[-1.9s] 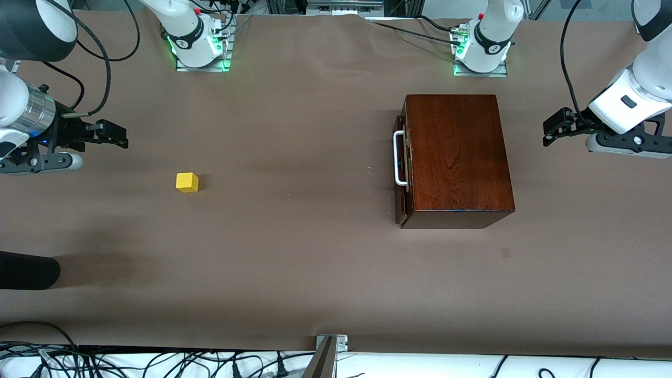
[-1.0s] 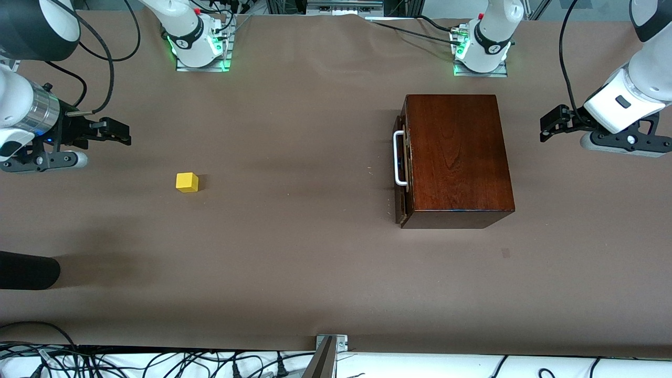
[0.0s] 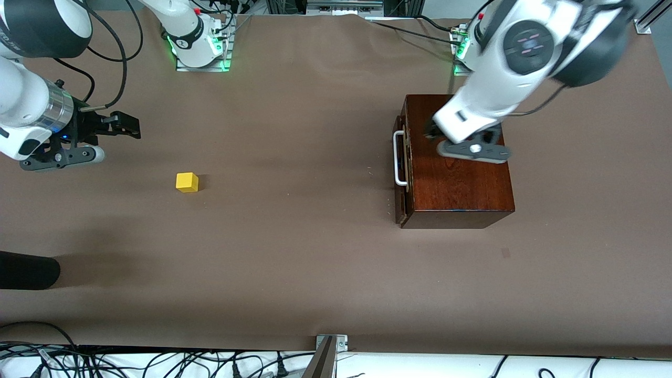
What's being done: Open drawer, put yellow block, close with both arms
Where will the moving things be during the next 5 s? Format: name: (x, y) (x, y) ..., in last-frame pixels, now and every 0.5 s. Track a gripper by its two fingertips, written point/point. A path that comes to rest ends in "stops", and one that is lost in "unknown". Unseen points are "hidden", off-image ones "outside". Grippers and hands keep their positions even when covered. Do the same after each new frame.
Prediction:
wooden drawer with white handle: (443, 160) (443, 160) (443, 160) (443, 160) (443, 160) (440, 160) (432, 160) (419, 160) (413, 160) (408, 160) (402, 160)
robot's left gripper: (433, 136)/(471, 141) (375, 142)/(409, 144) (372, 151)/(403, 151) (373, 150)/(403, 149) (368, 153)/(397, 151) (367, 154)/(396, 152) (358, 154)/(386, 152) (340, 154)/(369, 152) (328, 154)/(356, 152) (325, 153)/(354, 151) (341, 146)/(373, 145)
robot's right gripper: (98, 141)/(137, 135) (96, 139)/(135, 132) (93, 139)/(133, 132) (91, 139)/(132, 132) (82, 150)/(123, 145) (93, 163)/(133, 158) (114, 175)/(150, 171) (146, 190)/(178, 186) (163, 194)/(192, 190) (171, 184)/(197, 181) (176, 188)/(192, 186)

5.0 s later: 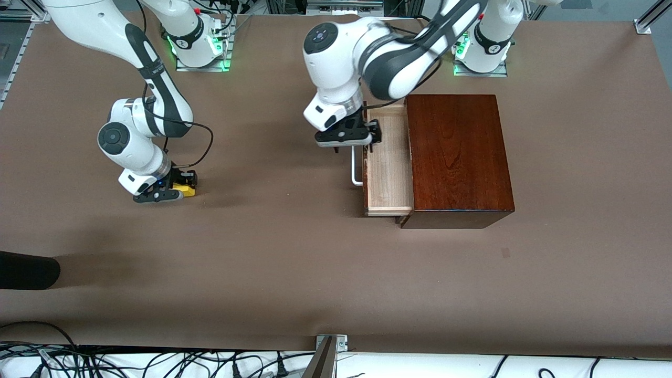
yellow block: (185, 188) (189, 195) (229, 189) (303, 164) (364, 133) (379, 130) (379, 140) stops
robot's left gripper: (341, 147)/(372, 145) (395, 143)/(432, 143) (483, 150)/(525, 154) (541, 148)/(585, 152) (550, 149)/(592, 151) (556, 152)/(598, 153) (555, 151)/(597, 152) (541, 143)/(583, 147) (533, 144)/(575, 149) stops
robot's right gripper: (176, 188)/(192, 186) (177, 200)/(194, 196) (201, 200)/(217, 188) (295, 170)/(305, 153) (364, 141)/(367, 125) (380, 136)/(381, 121) (380, 147)/(380, 132) (378, 153)/(378, 139) (377, 158)/(377, 132) (307, 185)/(324, 152) (167, 179)/(206, 151)

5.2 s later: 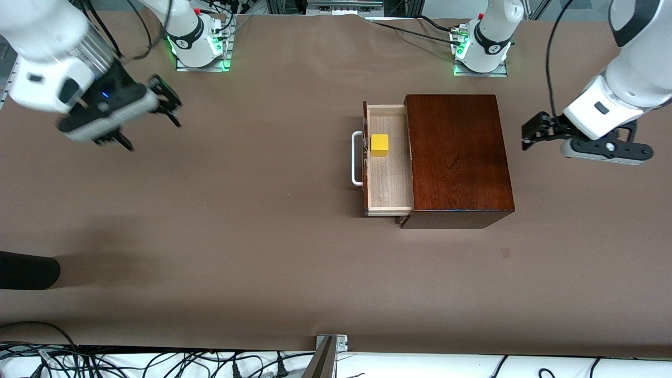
yellow block: (379, 145) (379, 145) (379, 145) (379, 145) (379, 145) (384, 146) (395, 146) hidden hidden hidden hidden
wooden drawer with white handle: (402, 160) (402, 160) (402, 160) (402, 160) (402, 160) (407, 160) (419, 160) (430, 160) (441, 160) stops
robot's left gripper: (525, 143)/(567, 149) (431, 103)/(464, 124) (361, 84)/(376, 116) (349, 124)/(350, 156) (341, 134)/(338, 163) (356, 132)/(354, 161) (368, 132)/(367, 161) (389, 133)/(390, 163) (391, 135)/(394, 165) (430, 138)/(442, 174) (513, 169)/(540, 203)
robot's right gripper: (132, 147)/(175, 125) (90, 132)/(133, 121) (83, 135)/(125, 129) (83, 141)/(125, 135) (80, 143)/(122, 138) stops

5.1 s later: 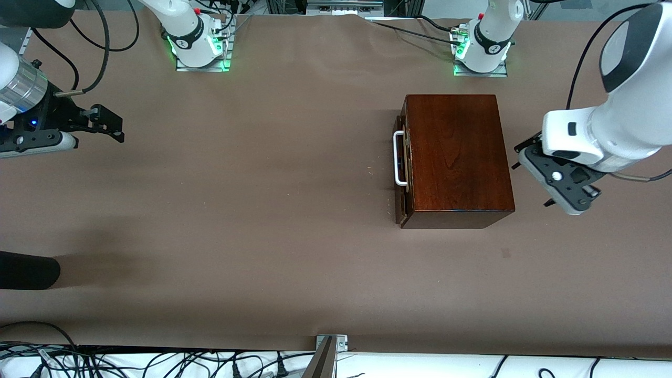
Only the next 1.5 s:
robot's left gripper: (521, 169)/(552, 202) (534, 152)/(578, 169) (550, 132)/(595, 138) (554, 133)/(598, 137)

